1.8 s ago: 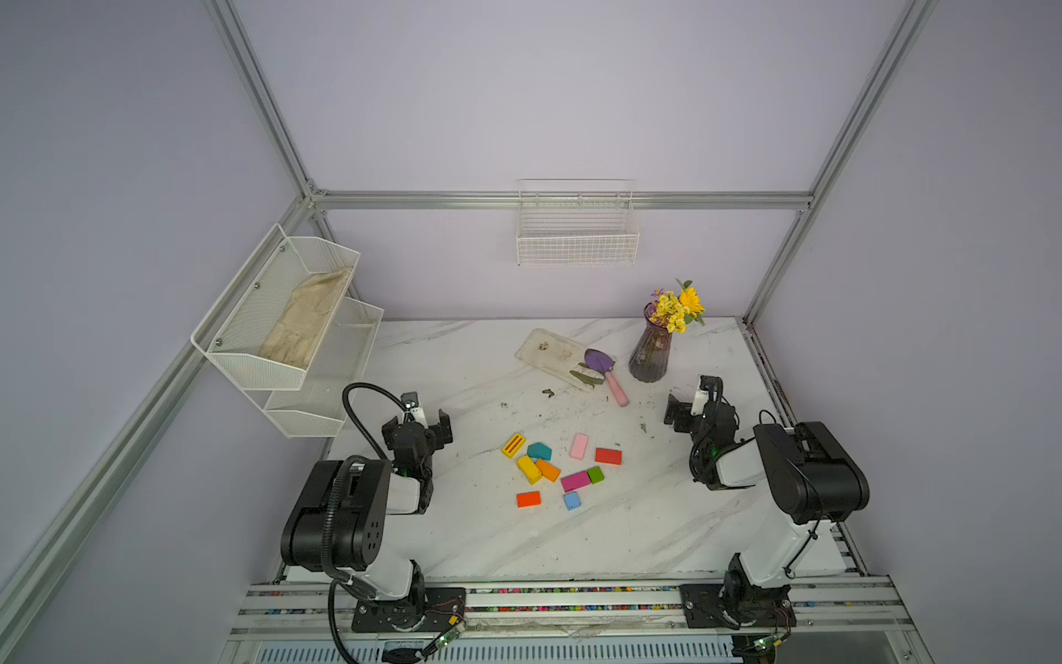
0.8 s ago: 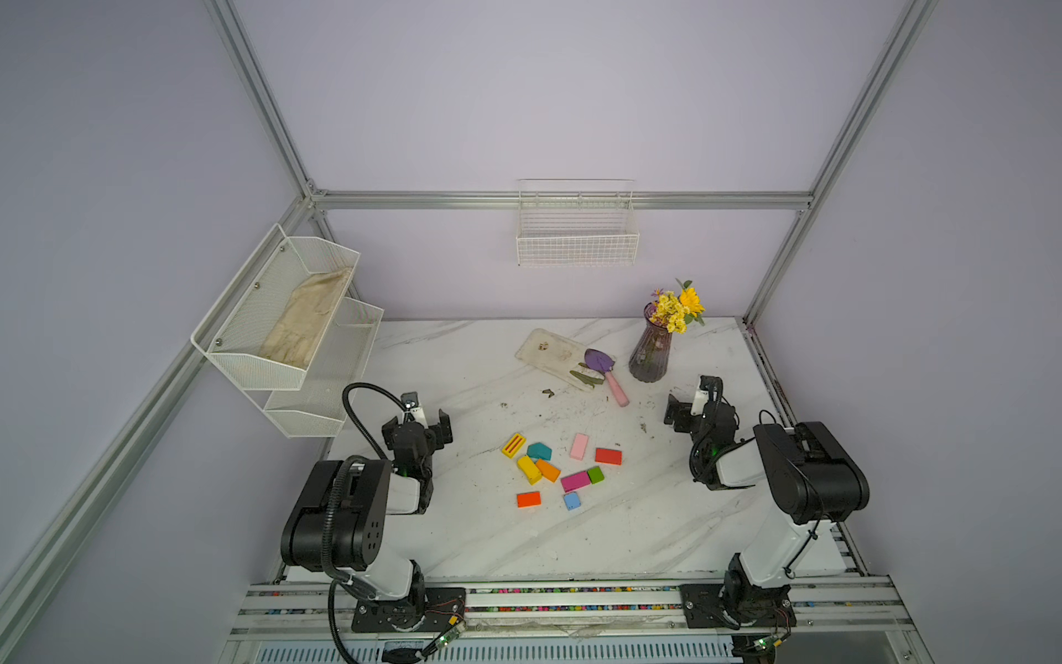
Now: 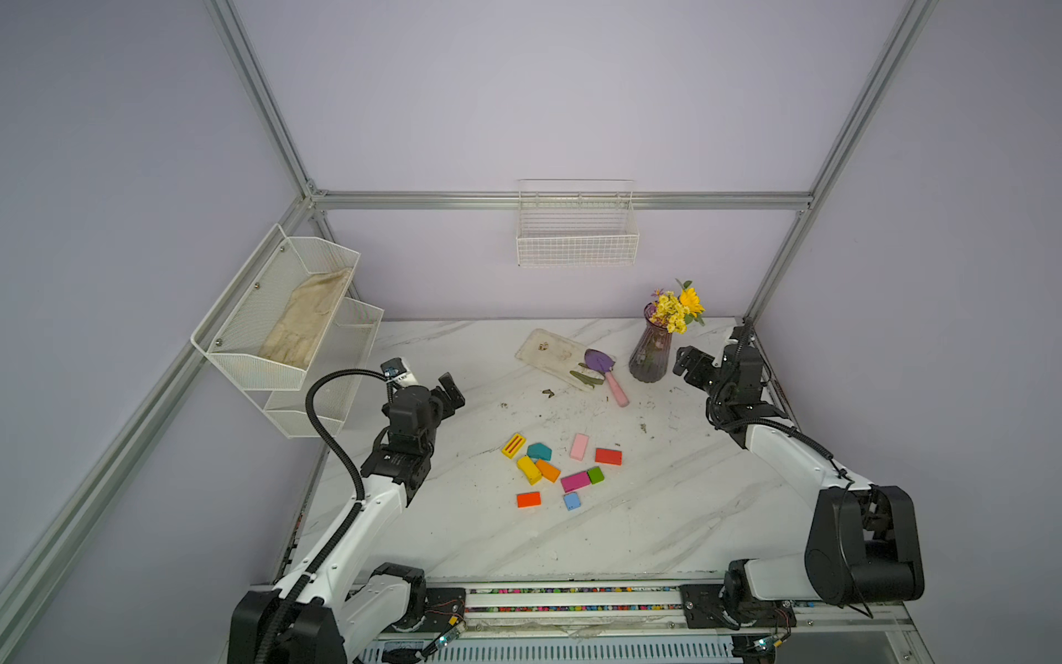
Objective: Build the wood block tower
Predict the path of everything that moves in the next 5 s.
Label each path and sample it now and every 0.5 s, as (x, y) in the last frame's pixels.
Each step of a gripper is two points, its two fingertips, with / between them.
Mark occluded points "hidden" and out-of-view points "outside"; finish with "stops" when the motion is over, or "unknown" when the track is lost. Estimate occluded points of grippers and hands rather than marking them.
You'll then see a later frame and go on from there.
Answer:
robot's left gripper: (407, 393)/(447, 375) (384, 422)/(417, 391) (403, 430)/(433, 399) (413, 431)/(444, 402) (418, 434)/(448, 405) (420, 433)/(451, 405) (424, 436)/(455, 408) (427, 435)/(457, 407) (428, 436)/(458, 408) (430, 436)/(461, 409) (439, 433)/(468, 407)
robot's right gripper: (679, 350)/(713, 362) (610, 395)/(640, 398) (569, 449)/(595, 439) (573, 448)/(592, 442) (589, 439)/(613, 434) (568, 445)/(593, 438) (561, 444)/(578, 438) (560, 448)/(574, 442) (566, 450)/(576, 445) (568, 421)/(579, 418) (579, 406)/(589, 404)

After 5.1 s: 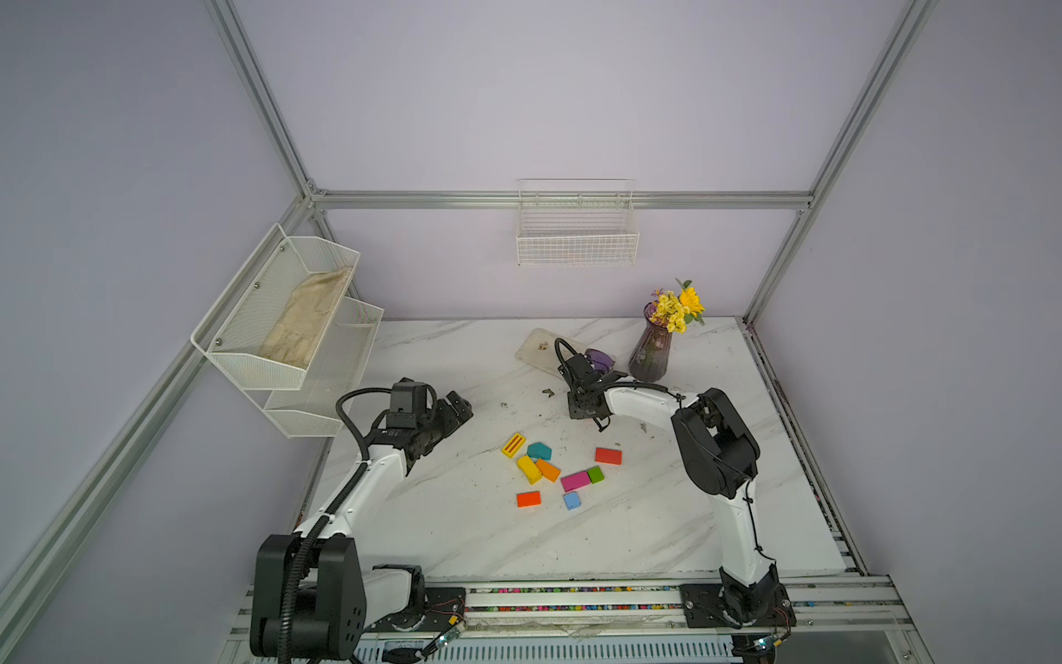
robot's left gripper: (439, 431)/(469, 405) (440, 428)/(469, 403) (441, 428)/(470, 403) (442, 428)/(472, 403) (444, 420)/(476, 398) (442, 412)/(476, 391) stops
robot's right gripper: (580, 406)/(590, 404) (578, 410)/(589, 408) (581, 414)/(591, 413) (578, 418)/(603, 416) (562, 407)/(588, 400) (586, 436)/(609, 428) (587, 459)/(608, 450) (581, 468)/(599, 459) (580, 468)/(594, 461) (582, 466)/(598, 459) (568, 475)/(583, 465)

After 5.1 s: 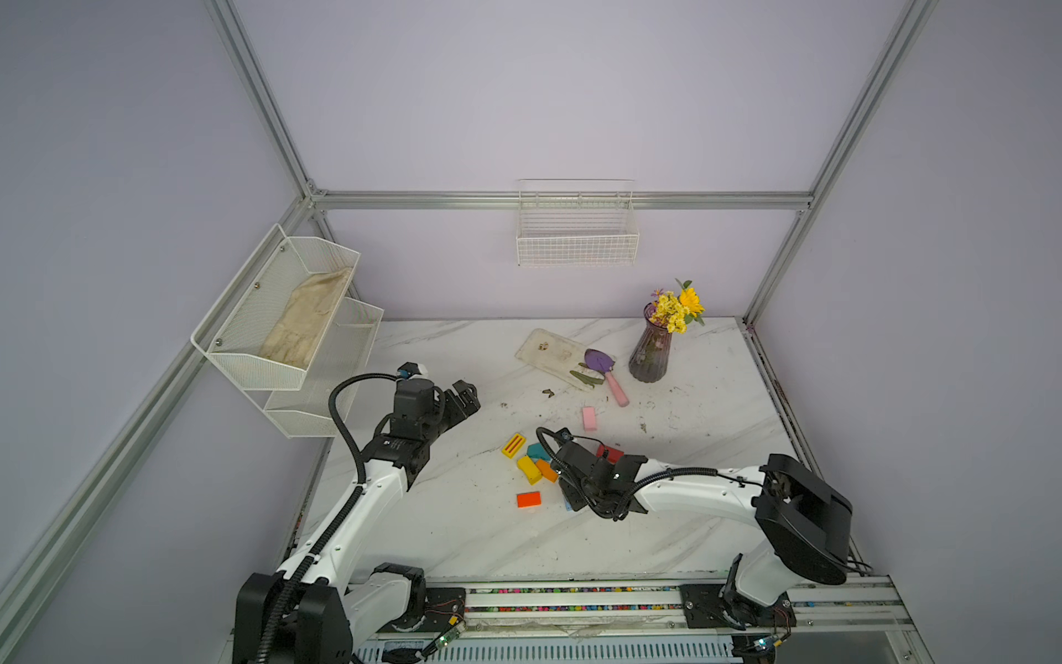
robot's right gripper: (565, 482)/(580, 471) (563, 489)/(577, 477) (564, 485)/(579, 473) (569, 480)/(582, 471) (570, 479)/(580, 472) (553, 436)/(564, 432) (560, 404)/(571, 402) (555, 430)/(566, 428) (565, 417)/(575, 416) stops

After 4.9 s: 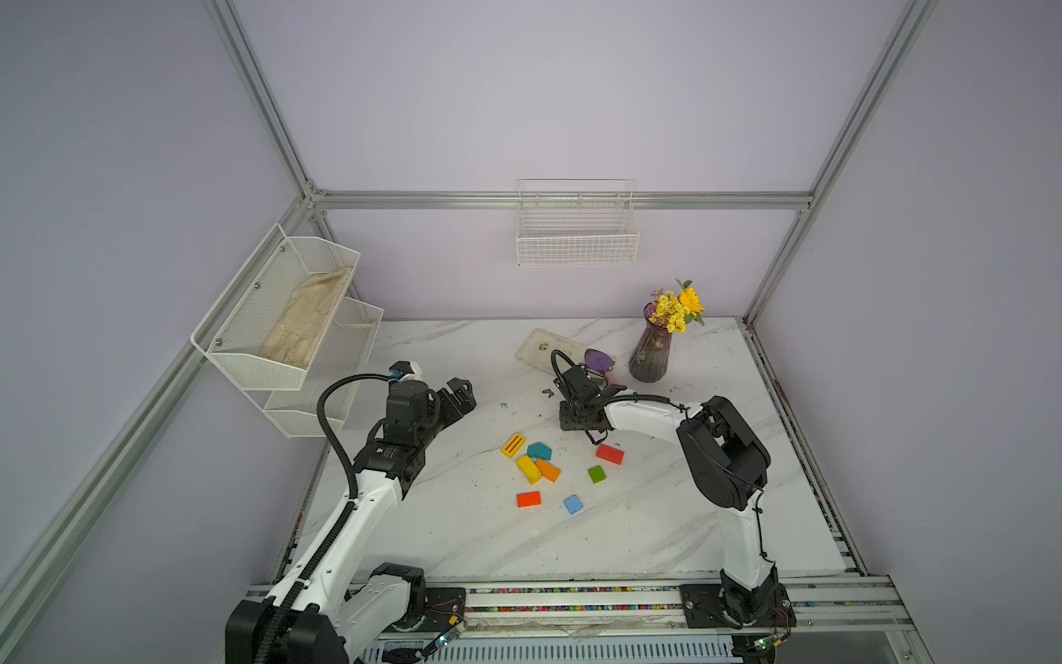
robot's left gripper: (435, 405)/(469, 384) (448, 414)/(480, 395) (485, 413)/(519, 404) (515, 413)/(548, 414) (533, 429)/(557, 431) (541, 425)/(554, 427) (548, 422)/(558, 424) (559, 421)/(567, 422) stops
robot's right gripper: (564, 416)/(581, 415) (566, 399)/(583, 398) (626, 394)/(640, 396) (622, 407)/(636, 407) (612, 418)/(621, 419) (606, 416)/(614, 417) (598, 415)/(604, 415) stops

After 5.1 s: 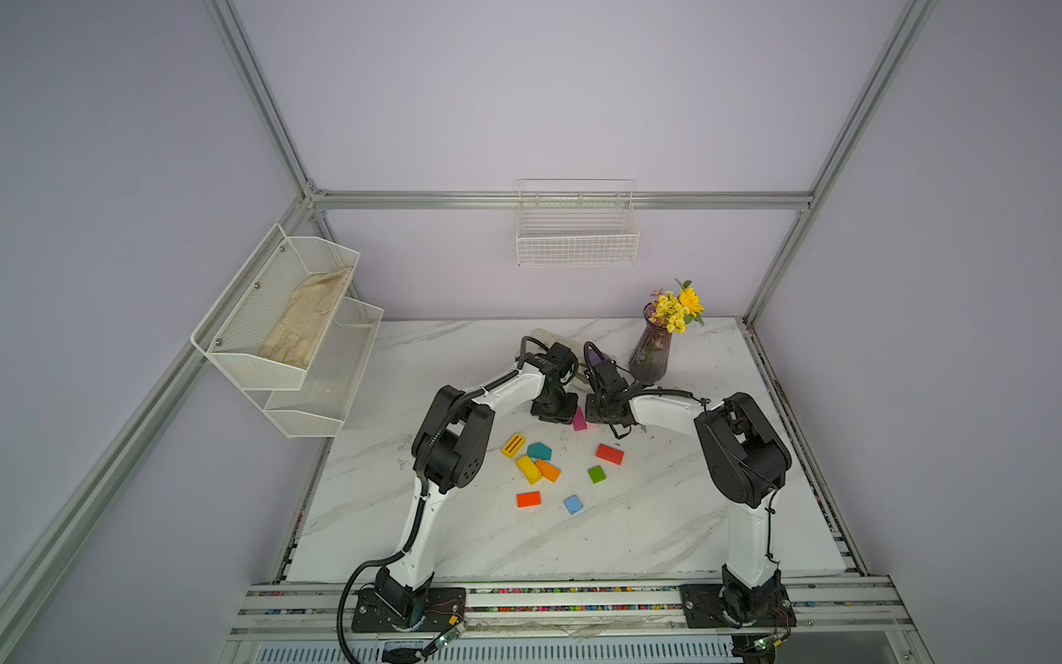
robot's left gripper: (560, 421)/(573, 422) (559, 420)/(572, 422) (556, 419)/(572, 421) (556, 417)/(571, 420) (537, 419)/(555, 422) (489, 393)/(522, 391) (455, 395)/(498, 384) (409, 456)/(457, 443) (399, 469)/(444, 454) (406, 469)/(452, 456) (400, 458)/(447, 442)
robot's right gripper: (593, 411)/(599, 411) (594, 411)/(600, 411) (595, 416)/(603, 416) (599, 420)/(609, 420) (607, 403)/(625, 405) (617, 404)/(640, 412) (566, 437)/(592, 434) (552, 467)/(573, 460) (585, 442)/(616, 443) (605, 446)/(645, 454) (603, 451)/(639, 457)

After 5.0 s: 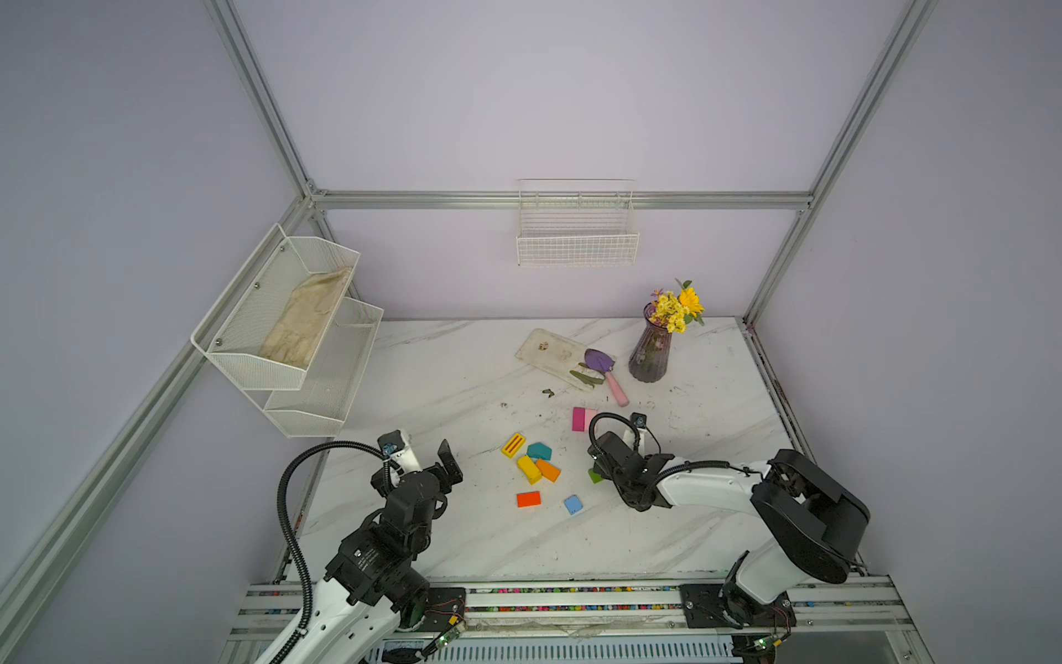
red block: hidden hidden hidden hidden (609, 407) (622, 385) hidden hidden hidden hidden hidden
robot's left gripper: (400, 458)/(447, 442) (399, 457)/(445, 442) (398, 457)/(445, 441) (400, 458)/(446, 442) (402, 457)/(448, 443) (404, 458)/(450, 444) (404, 458)/(450, 444) (413, 454)/(459, 443) (448, 453)/(491, 451) (441, 453)/(481, 446) (438, 453)/(475, 442)
robot's right gripper: (603, 451)/(639, 457) (596, 445)/(627, 450) (596, 449)/(624, 453) (597, 456)/(621, 459) (603, 404)/(629, 410) (613, 385)/(640, 390) (558, 407)/(582, 407) (570, 408)/(592, 410) stops

